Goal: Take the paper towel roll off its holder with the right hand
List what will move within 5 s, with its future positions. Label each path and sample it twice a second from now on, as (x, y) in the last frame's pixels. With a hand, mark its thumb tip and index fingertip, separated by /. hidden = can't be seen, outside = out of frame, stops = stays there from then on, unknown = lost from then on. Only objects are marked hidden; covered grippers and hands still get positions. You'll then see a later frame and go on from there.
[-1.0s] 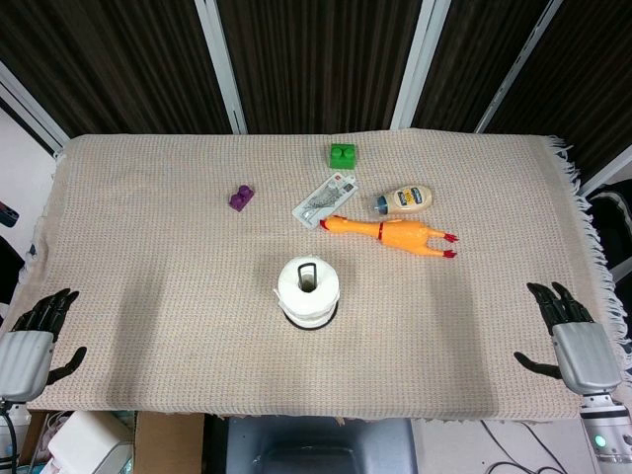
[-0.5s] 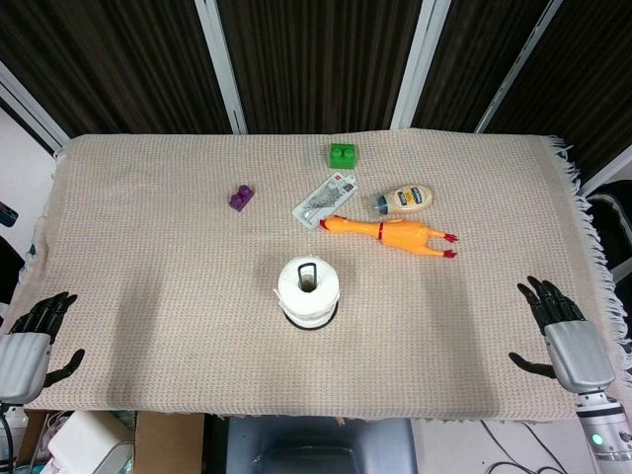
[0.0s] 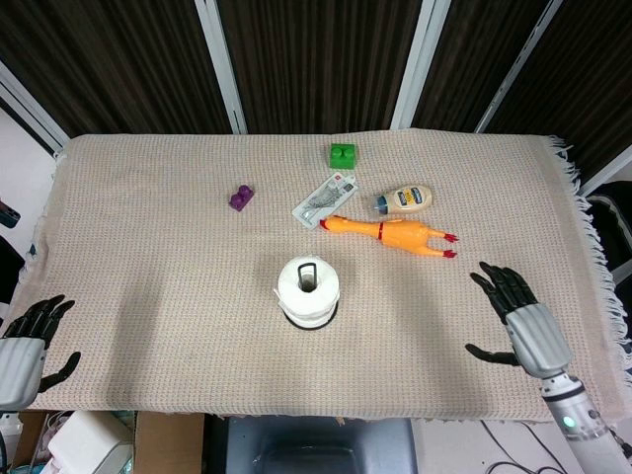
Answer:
white paper towel roll: (308, 291) (308, 291) (308, 291) (308, 291) (308, 291) (308, 292) (307, 296) (311, 283) (337, 261) (395, 268) (429, 281)
left robot hand: (78, 354)/(73, 302) (80, 357)/(77, 307) (83, 359)/(81, 309) (88, 360)/(88, 310) (91, 363)/(92, 313) (93, 365)/(96, 314) (92, 366)/(95, 315) (95, 366)/(99, 317) (98, 366)/(102, 317) stops
right robot hand: (466, 346)/(471, 275) (388, 324)/(387, 251) (348, 322)/(342, 251) (326, 325)/(319, 257) (315, 327)/(307, 260) (313, 325)/(305, 261) (311, 319)/(305, 264) (317, 313)/(309, 250) (346, 301)/(338, 224) (401, 309)/(396, 234) (431, 312)/(431, 249)

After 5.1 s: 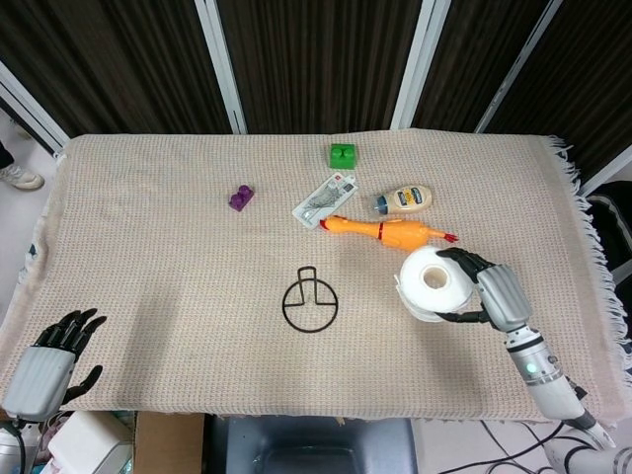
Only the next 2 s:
white paper towel roll: (434, 283) (422, 299) (430, 298) stops
right robot hand: (436, 313)/(436, 253) (425, 324)/(424, 264) (446, 315)/(452, 244) (532, 319)/(553, 249) (533, 340)/(551, 270)

